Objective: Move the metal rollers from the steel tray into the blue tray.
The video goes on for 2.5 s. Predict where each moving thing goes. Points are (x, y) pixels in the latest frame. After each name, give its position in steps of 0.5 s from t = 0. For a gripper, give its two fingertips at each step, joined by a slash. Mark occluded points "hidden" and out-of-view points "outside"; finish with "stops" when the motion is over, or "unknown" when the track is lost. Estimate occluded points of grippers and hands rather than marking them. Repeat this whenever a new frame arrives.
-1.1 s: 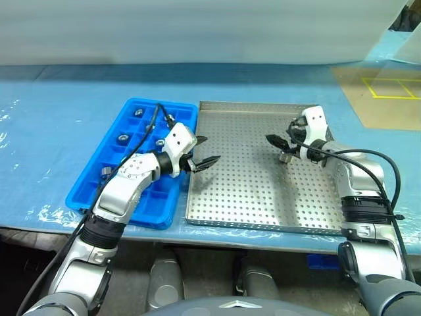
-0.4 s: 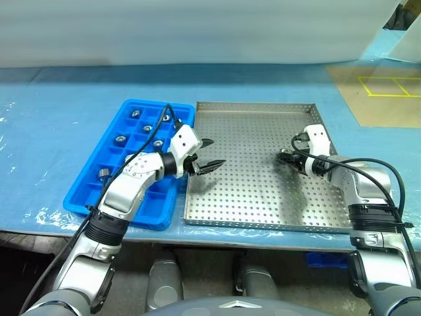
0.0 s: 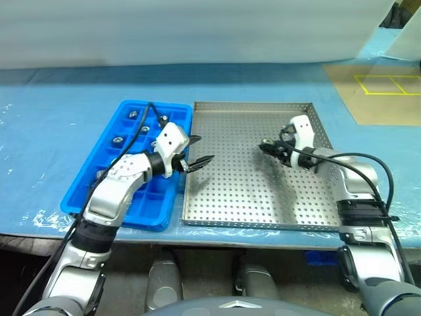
metal roller: (267, 143) (213, 138) (187, 167) (185, 188) (187, 195) (182, 194)
left gripper: (202, 137)/(215, 155) (172, 150)/(190, 167) (158, 169)/(176, 187) (146, 174)/(165, 192) (148, 167)/(168, 186) (172, 150)/(190, 167)
right gripper: (259, 145)/(263, 140) (205, 143)/(207, 134) (182, 176)/(184, 162) (183, 198)/(181, 183) (191, 201)/(185, 179) (217, 168)/(224, 152)

